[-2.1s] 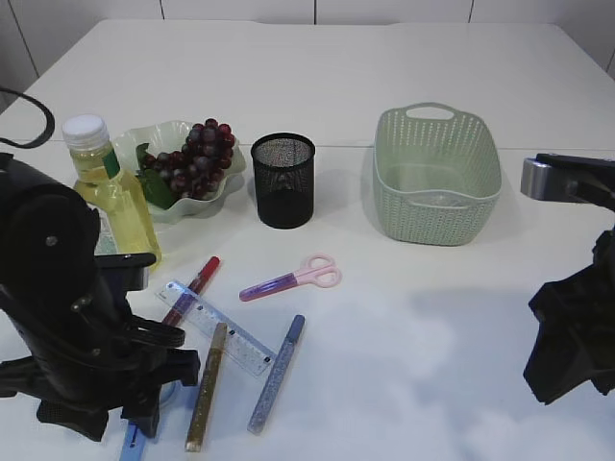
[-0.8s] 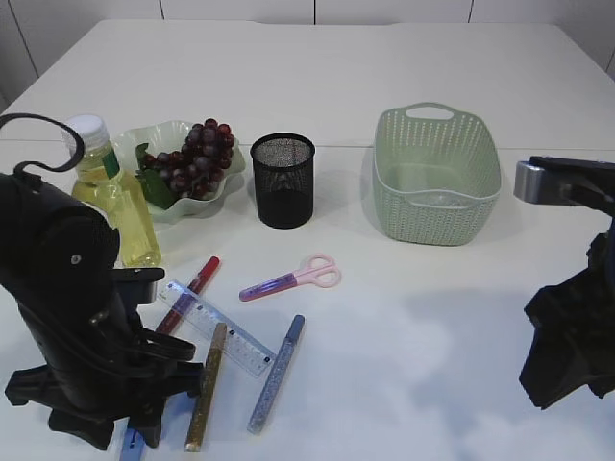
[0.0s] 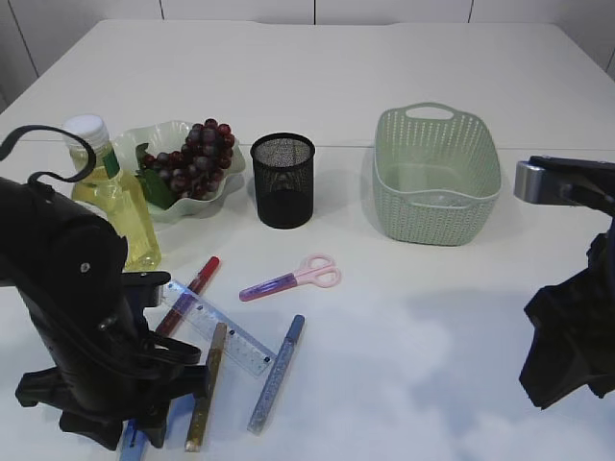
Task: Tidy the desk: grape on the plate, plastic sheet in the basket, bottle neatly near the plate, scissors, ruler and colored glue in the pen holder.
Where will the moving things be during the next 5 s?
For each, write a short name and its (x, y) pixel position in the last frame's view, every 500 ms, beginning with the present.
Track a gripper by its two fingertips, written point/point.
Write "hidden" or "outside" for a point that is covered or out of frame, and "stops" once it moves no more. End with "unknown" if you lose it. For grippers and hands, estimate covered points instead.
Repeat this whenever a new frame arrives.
blue scissors: (147, 411) (148, 411) (150, 412) (149, 414) (145, 415) (134, 413) (132, 401) (171, 323) (219, 237) (246, 169) (270, 104)
robot's left gripper: (121, 438)/(157, 436) (121, 445)/(156, 444) (132, 443)/(148, 443) (127, 440)/(143, 442) (120, 442)/(135, 446) (108, 444)/(123, 448) (113, 420)/(128, 424) (155, 339)/(170, 341) (212, 249)/(224, 251) (239, 167)/(251, 168) (265, 105)/(276, 108)

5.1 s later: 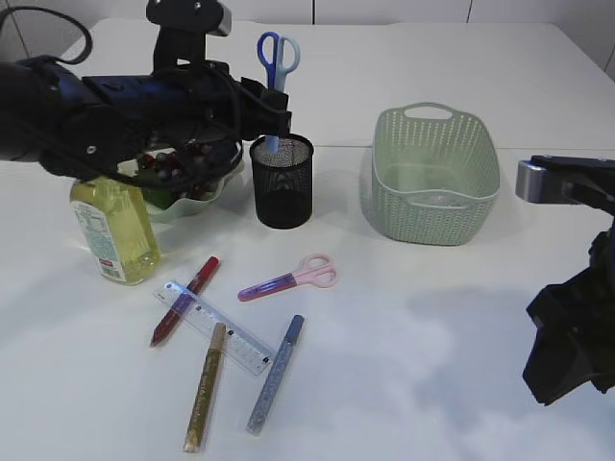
blue scissors: (276, 88) (282, 100) (289, 112) (289, 119) (288, 133) (290, 158) (293, 174) stops
robot's left gripper: (269, 101)/(279, 103) (289, 102)/(298, 104) (286, 111)/(295, 114) (286, 117)/(295, 119) (283, 121)/(294, 124) (278, 123)/(296, 128) (248, 119)/(267, 124) (264, 192)/(279, 197) (260, 232)/(272, 242) (240, 236)/(249, 248) (246, 223)/(254, 237)
robot's right gripper: (539, 396)/(589, 384) (540, 397)/(590, 384) (539, 394)/(588, 381) (538, 392)/(587, 380) (537, 392)/(587, 379) (537, 391)/(586, 379) (537, 391)/(586, 379) (538, 392)/(587, 380) (542, 398)/(592, 386) (537, 355)/(594, 356) (581, 253)/outside

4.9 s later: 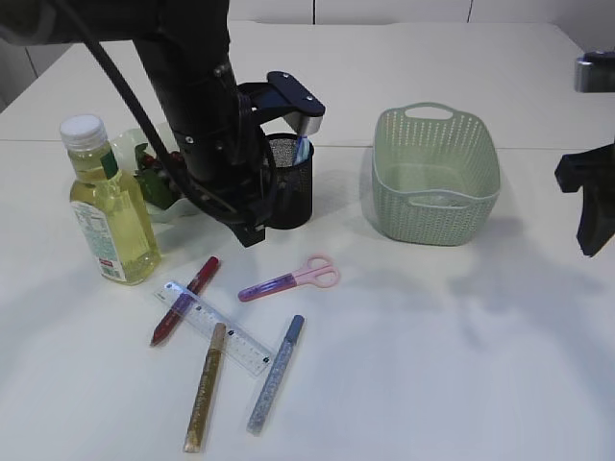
robot's left gripper: (245, 224)/(253, 238) (253, 263)/(261, 278) (287, 255)/(297, 271) (284, 267)/(293, 282) (266, 259)/(275, 272) (271, 259)/(281, 273) (261, 267)/(270, 281) (261, 268)/(270, 282) (261, 278)/(269, 293) (261, 275)/(269, 291) (263, 273)/(271, 289)
robot's right gripper: (591, 248)/outside (553, 267)/(606, 267) (547, 267)/(600, 267) stops

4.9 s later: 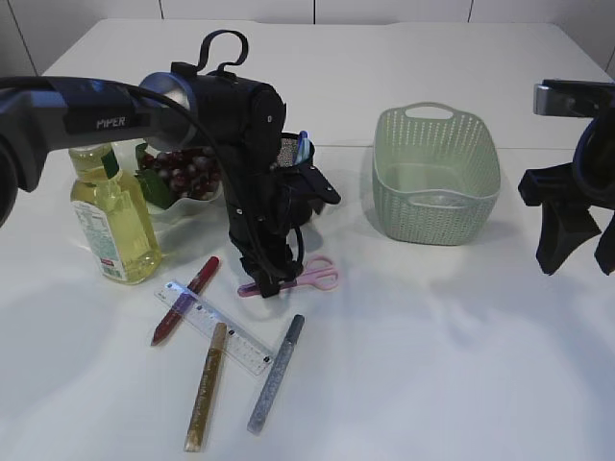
pink scissors: (292, 279) (293, 276) (297, 276) (302, 278) (305, 279) (302, 265) (302, 247) (303, 223) (309, 183) (319, 154) (331, 138)
robot's left gripper: (263, 273)/(270, 289) (264, 275)/(269, 286) (280, 283)/(285, 290) (282, 285)/(287, 292) (281, 285)/(287, 292) (270, 275)/(277, 281) (273, 260)/(279, 266) (278, 234)/(285, 240) (278, 193)/(285, 199) (284, 170)/(291, 175) (307, 142)/(315, 146)
robot's right gripper: (547, 267)/(599, 267) (547, 267)/(599, 267) (547, 267)/(599, 267) (547, 267)/(599, 267) (547, 267)/(599, 267) (547, 267)/(599, 267) (544, 267)/(596, 267) (502, 244)/(552, 250) (441, 189)/(482, 203) (394, 115)/(428, 138) (389, 74)/(420, 100)

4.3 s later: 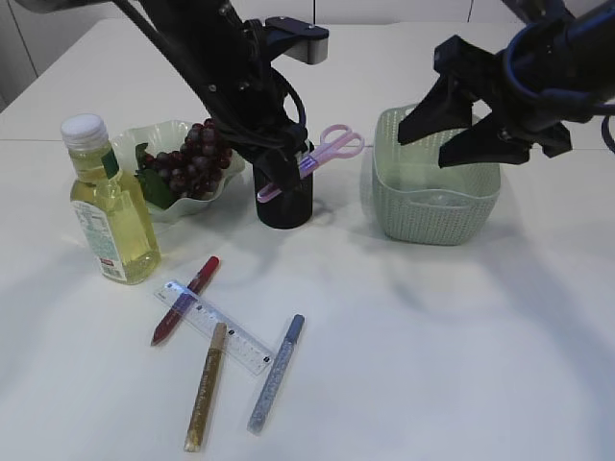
pink scissors: (313, 161) (325, 145) (337, 129) (349, 113) (354, 107) (357, 102) (360, 102) stops
robot's left gripper: (282, 177)/(290, 183) (297, 151)/(305, 156) (312, 137)/(320, 141) (317, 136)/(325, 139) (323, 129)/(332, 132) (325, 124)/(334, 127) (331, 123)/(340, 126) (334, 119)/(342, 122) (334, 119)/(343, 121) stops
robot's right gripper: (403, 140)/(438, 160) (392, 96)/(425, 120) (375, 77)/(404, 104) (366, 56)/(391, 85) (359, 66)/(382, 97) (359, 61)/(381, 93) (362, 67)/(376, 88) (364, 71)/(371, 81) stops

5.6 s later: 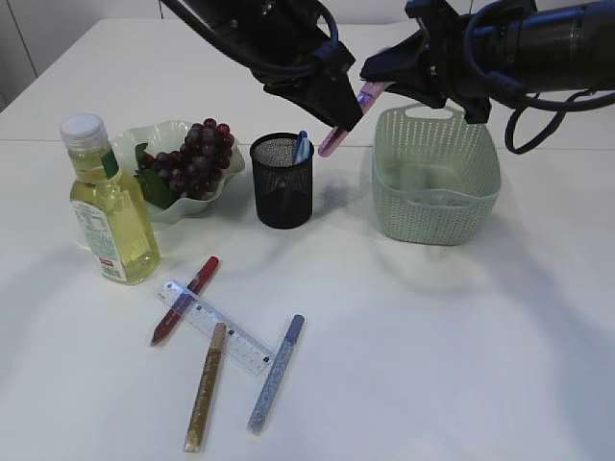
pink scissors: (363, 102) (363, 103) (363, 117) (365, 115) (348, 89) (310, 74) (277, 65) (276, 97) (277, 105) (277, 126) (277, 152)
robot's left gripper: (339, 116)/(351, 119) (333, 115)/(350, 120) (279, 97)/(297, 103) (227, 21)/(251, 24) outside outside outside stops
robot's right gripper: (365, 73)/(369, 78) (364, 73)/(369, 78) (363, 84)/(368, 88) (363, 95)/(367, 98) (334, 61)/(340, 60) (286, 52)/(292, 49) (263, 38)/(269, 36) (266, 82)/(271, 80) (266, 81)/(272, 79) (257, 88)/(273, 82) (243, 112)/(261, 104)

